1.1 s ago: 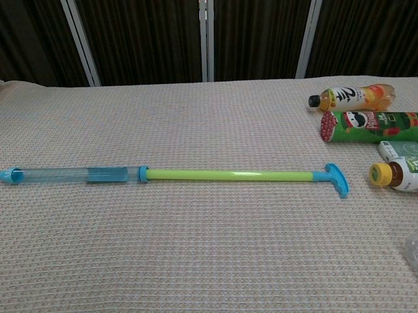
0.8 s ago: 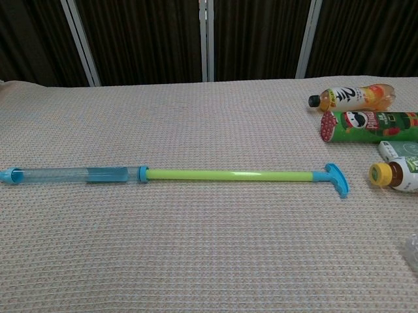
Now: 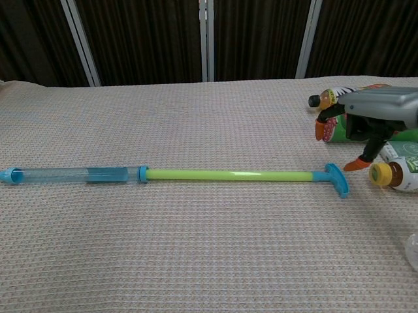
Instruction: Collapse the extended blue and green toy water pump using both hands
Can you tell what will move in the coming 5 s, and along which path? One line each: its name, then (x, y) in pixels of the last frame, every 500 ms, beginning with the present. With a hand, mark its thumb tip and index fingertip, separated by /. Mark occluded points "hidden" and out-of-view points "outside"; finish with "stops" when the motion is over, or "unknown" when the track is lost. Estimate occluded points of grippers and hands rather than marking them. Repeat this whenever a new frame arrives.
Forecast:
blue and green toy water pump: (173, 175) (173, 175) (173, 175) (171, 178) (169, 186) (174, 185) (176, 184) (180, 182) (181, 169) (181, 155) (187, 151)
left robot hand: outside outside outside outside outside (3, 166)/(12, 128) (17, 204)/(38, 178) (35, 207)/(53, 185) (43, 194)/(52, 179) (63, 170)/(71, 155) (102, 165)/(109, 149)
right robot hand: (344, 169)/(319, 140) (309, 177)/(297, 162) (313, 184)/(306, 172) (318, 184)/(312, 172) (321, 181)/(318, 171) (326, 179)/(324, 169) (329, 176)/(325, 166) (332, 171)/(329, 162) (336, 162)/(332, 151) (317, 159)/(315, 147) (292, 157)/(290, 145)

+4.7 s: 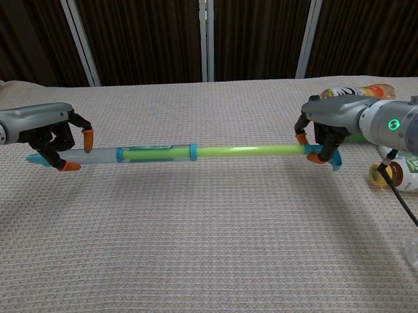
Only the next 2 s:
blue and green toy water pump: (184, 153) (189, 151) (189, 151) (202, 160) (202, 160)
left robot hand: (80, 167)/(88, 152) (116, 163)/(123, 147) (130, 163)/(136, 147) (112, 144)/(132, 106) (41, 128)/(57, 64)
right robot hand: (307, 157)/(305, 145) (282, 156)/(280, 145) (276, 156)/(272, 144) (304, 160)/(274, 105) (376, 131)/(340, 64)

